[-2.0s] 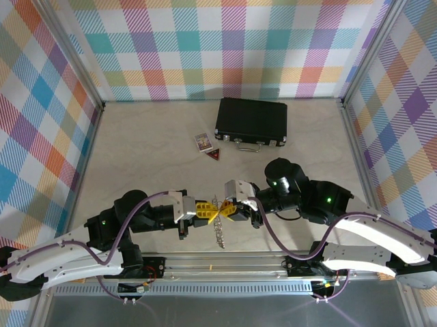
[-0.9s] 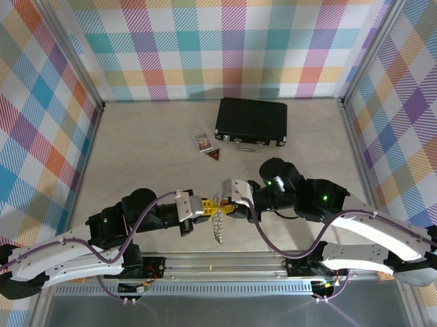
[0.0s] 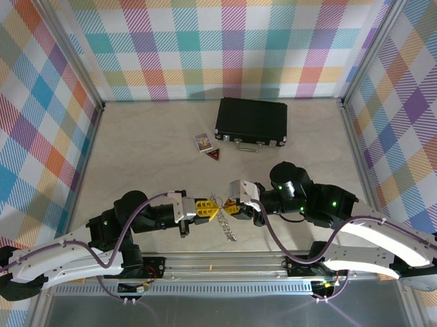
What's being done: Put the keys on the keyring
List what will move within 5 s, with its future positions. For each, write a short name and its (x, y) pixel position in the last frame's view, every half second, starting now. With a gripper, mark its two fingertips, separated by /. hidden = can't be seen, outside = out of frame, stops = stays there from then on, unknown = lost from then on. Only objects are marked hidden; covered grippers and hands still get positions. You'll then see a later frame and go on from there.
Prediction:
metal disc with keyrings: (223, 219) (220, 222) (220, 222) (220, 222) (220, 220) (220, 218) (221, 218) (221, 223) (216, 221) (216, 223) (216, 227)
key with red tag: (226, 206) (225, 210) (224, 210) (224, 208) (224, 208) (224, 208) (225, 209) (224, 212) (220, 215) (221, 216) (222, 218)
robot's right gripper: (225, 209)/(225, 207) (221, 212)/(221, 211) (228, 217)/(227, 207) (223, 212)/(223, 207) (221, 211)/(221, 211) (223, 209)/(223, 209) (225, 209)/(225, 208) (223, 212)/(223, 209) (228, 218)/(228, 206) (225, 219)/(224, 210) (222, 215)/(222, 215)

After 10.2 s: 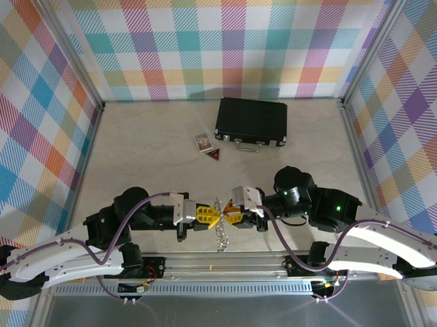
metal disc with keyrings: (220, 226) (215, 232) (210, 235) (206, 228) (207, 228) (209, 230) (212, 231) (213, 230) (216, 226) (220, 226) (222, 219)
key with red tag: (224, 215) (224, 216) (223, 219) (223, 219) (222, 220) (220, 221) (218, 222) (221, 220) (222, 217) (224, 214) (225, 206)
robot's left gripper: (219, 217)/(219, 217) (219, 218)/(219, 219) (217, 220)/(217, 221) (218, 219)/(218, 220) (220, 220)/(220, 221) (217, 219)/(217, 220) (216, 219)/(216, 220) (217, 218)/(217, 219) (215, 215)/(215, 215) (218, 214)/(218, 214) (213, 200)/(216, 211)
robot's right gripper: (225, 217)/(225, 211) (223, 216)/(223, 216) (221, 221)/(221, 221) (221, 221)/(221, 221) (223, 224)/(223, 220) (227, 230)/(225, 215) (223, 233)/(220, 216) (218, 228)/(217, 218) (221, 220)/(221, 219) (224, 218)/(224, 217) (225, 212)/(225, 211)

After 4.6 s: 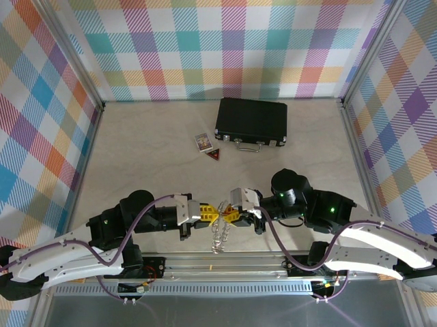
metal disc with keyrings: (221, 227) (222, 217) (218, 205) (210, 188) (202, 176) (199, 179) (203, 181) (206, 186) (208, 193) (212, 198) (212, 199)
key with red tag: (225, 214) (225, 205) (223, 195) (220, 185) (216, 176) (212, 178) (215, 186) (217, 198) (224, 211) (228, 218) (230, 221)
robot's left gripper: (219, 213)/(219, 214) (208, 195)/(216, 214) (196, 187)/(212, 212) (181, 185)/(201, 207) (175, 186)/(195, 208) (176, 186)/(196, 208) (176, 185)/(196, 207) (176, 185)/(196, 207) (180, 185)/(200, 207) (185, 184)/(205, 206) (188, 184)/(209, 205)
robot's right gripper: (224, 217)/(224, 217) (225, 209)/(225, 209) (227, 187)/(227, 186) (216, 170)/(216, 170) (203, 168)/(203, 168) (203, 173)/(204, 172) (209, 182)/(209, 182) (215, 196)/(215, 196) (221, 208)/(221, 208) (226, 216)/(226, 216) (229, 220)/(229, 220)

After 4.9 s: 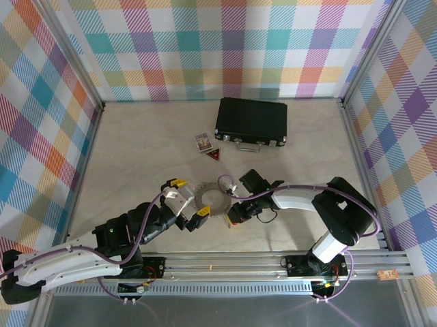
black briefcase: (251, 122) (251, 122) (251, 122) (251, 122) (251, 122) (251, 122) (251, 122) (251, 122) (251, 122) (248, 121) (236, 118)
robot's left gripper: (188, 183)/(208, 205) (190, 183)/(211, 204) (184, 179)/(208, 197) (158, 168)/(185, 170) (137, 168)/(162, 164) (130, 167)/(154, 162) (128, 166)/(151, 160) (132, 165)/(155, 160) stops
robot's right gripper: (229, 220)/(229, 220) (230, 221)/(235, 219) (233, 206)/(245, 198) (265, 177)/(289, 171) (295, 170)/(321, 173) (287, 168)/(311, 168) (297, 153)/(321, 156) (295, 152)/(319, 155) (293, 153)/(316, 156) (269, 142)/(285, 137) (266, 155)/(269, 153)

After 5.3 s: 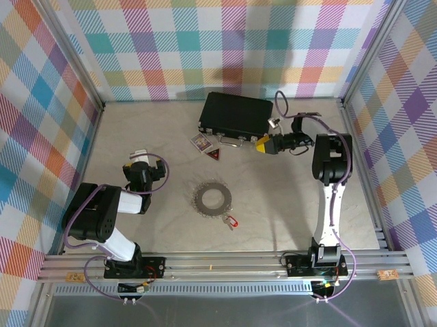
robot's right gripper: (258, 149)/(257, 146) (266, 149)/(263, 146) (273, 148)/(270, 144) (281, 149)/(280, 144) (288, 170)/(289, 158) (295, 171)/(297, 161) (295, 169)/(297, 159) (289, 182)/(292, 169) (280, 176)/(284, 158) (279, 169)/(299, 160) (284, 164)/(306, 160)

